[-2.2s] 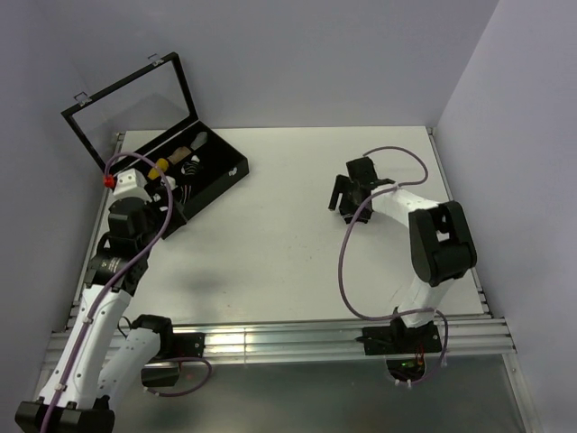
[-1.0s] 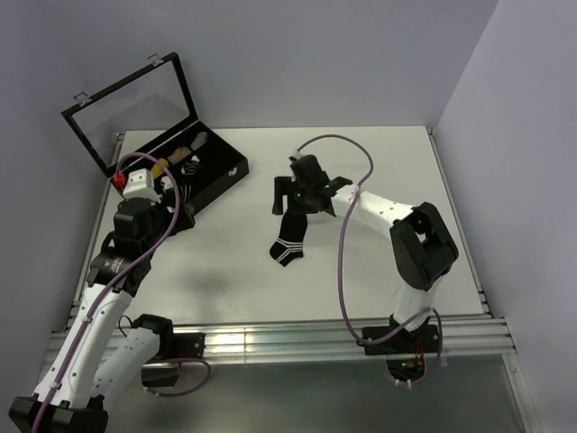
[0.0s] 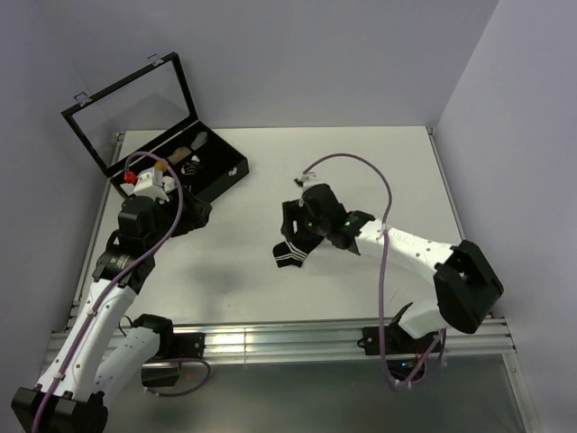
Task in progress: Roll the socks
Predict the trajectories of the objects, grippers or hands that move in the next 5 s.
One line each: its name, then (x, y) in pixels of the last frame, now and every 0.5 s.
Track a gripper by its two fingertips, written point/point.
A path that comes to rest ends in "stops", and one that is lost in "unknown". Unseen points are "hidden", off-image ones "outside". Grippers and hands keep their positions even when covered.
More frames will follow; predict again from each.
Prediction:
black sock with white stripes: (302, 244) (300, 242) (298, 243) (297, 244) (291, 246) stops
robot's left gripper: (183, 213)/(209, 205) (192, 220)/(216, 210) (194, 220)/(218, 209) (204, 224)/(226, 214) (225, 248)/(245, 237) (244, 260)/(261, 250) (256, 257)/(270, 248) (259, 261)/(270, 253) (265, 256)/(271, 251) (269, 254)/(269, 254) (270, 252)/(270, 252)
robot's right gripper: (283, 230)/(303, 225) (278, 270)/(290, 258) (277, 270)/(286, 260) (277, 260)/(277, 260) (275, 261)/(275, 261) (274, 263)/(274, 263) (274, 263)/(274, 263) (275, 262)/(275, 262) (275, 262)/(275, 262) (274, 262)/(275, 261) (275, 262)/(281, 258)

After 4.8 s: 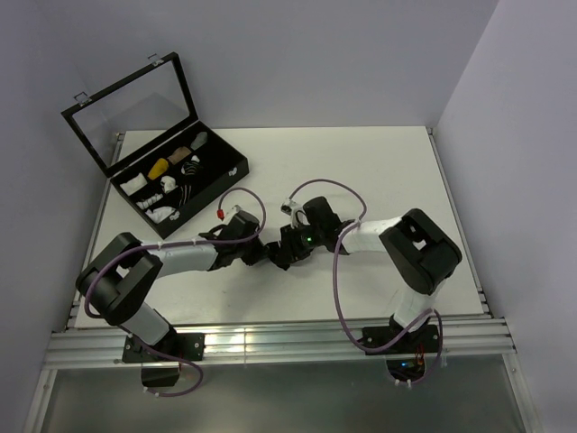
robot's left gripper: (270, 252)/(270, 252) (270, 253)/(270, 253) (267, 251)/(267, 251) (262, 251)/(262, 251) (252, 254)/(261, 245) (249, 258)/(261, 253) (256, 262)/(266, 259) (259, 254)/(268, 252) (258, 255)/(267, 253) (262, 252)/(266, 252) (265, 251)/(266, 250)
robot's right gripper: (275, 262)/(280, 259) (271, 265)/(277, 260) (272, 261)/(273, 260) (272, 262)/(272, 262) (274, 263)/(274, 263) (275, 263)/(275, 263) (276, 263)/(276, 263) (276, 263)/(276, 263) (277, 262)/(277, 262) (277, 260)/(278, 260) (280, 253)/(288, 249)

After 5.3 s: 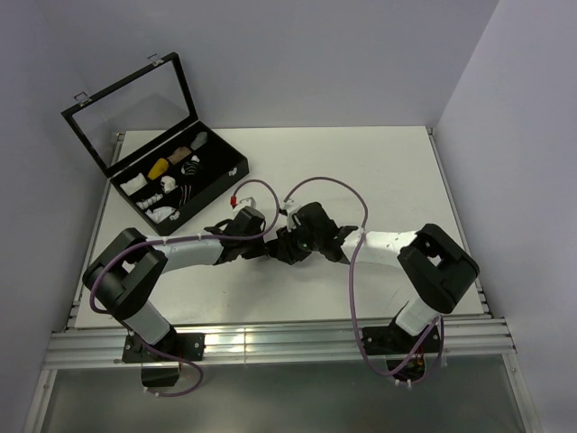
robot's left gripper: (265, 251)/(266, 250) (266, 251)/(266, 251) (260, 256)/(263, 256) (251, 261)/(270, 254) (260, 255)/(274, 248) (269, 252)/(271, 251) (268, 254)/(268, 254) (264, 256)/(264, 256) stops
robot's right gripper: (278, 257)/(286, 251) (280, 253)/(283, 252) (282, 252)/(282, 252) (282, 251)/(282, 251) (284, 251)/(284, 251) (284, 251)/(284, 251) (287, 249)/(292, 248) (276, 256)/(280, 252) (277, 263)/(279, 260) (278, 257)/(280, 256) (280, 255)/(283, 254)

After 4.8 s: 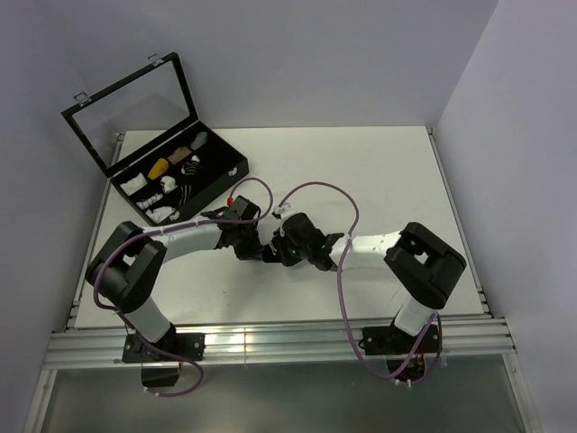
black sock with white stripes: (286, 244) (285, 244) (284, 244) (283, 243) (281, 242) (281, 242) (277, 242) (273, 246) stops
robot's left gripper: (262, 257)/(262, 257) (262, 257)/(262, 257) (260, 257)/(260, 257) (260, 258)/(260, 258) (260, 258)/(260, 258) (260, 258)/(260, 258) (254, 255)/(254, 255) (229, 255)/(247, 244) (232, 266)/(249, 256) (241, 263)/(256, 252) (244, 258)/(256, 248)
robot's right gripper: (278, 256)/(281, 255) (286, 257)/(292, 255) (275, 266)/(282, 259) (271, 269)/(277, 261) (271, 267)/(278, 260) (273, 265)/(280, 258) (272, 259)/(272, 259) stops

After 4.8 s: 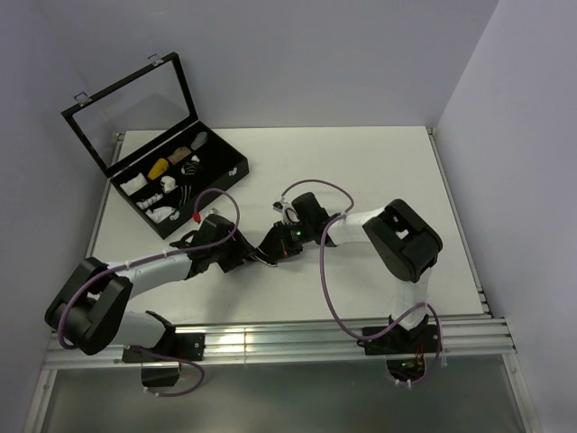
robot's left gripper: (242, 261)/(256, 251) (246, 256)/(253, 250) (246, 258)/(246, 258) (243, 261)/(243, 261) (244, 261)/(244, 261) (244, 262)/(244, 262) (244, 262)/(244, 262) (244, 262)/(244, 262) (245, 262)/(245, 262) (246, 262)/(246, 262) (236, 268)/(252, 259)

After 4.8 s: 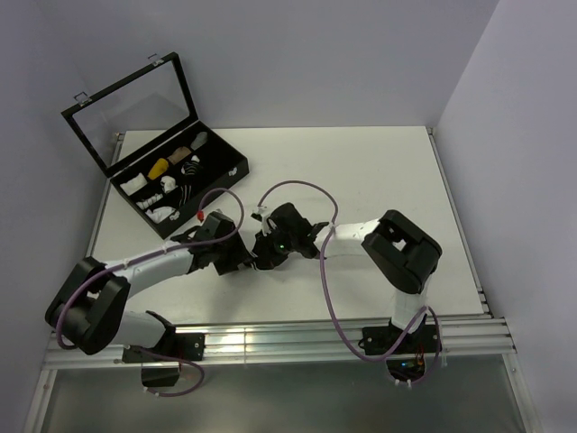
robot's left gripper: (238, 267)/(252, 259) (232, 268)/(248, 258) (233, 267)/(250, 259) (240, 263)/(249, 259) (245, 260)/(245, 260) (247, 264)/(247, 264) (247, 265)/(247, 265) (244, 261)/(244, 261) (237, 260)/(239, 259) (218, 260)/(234, 249) (228, 269)/(244, 259)

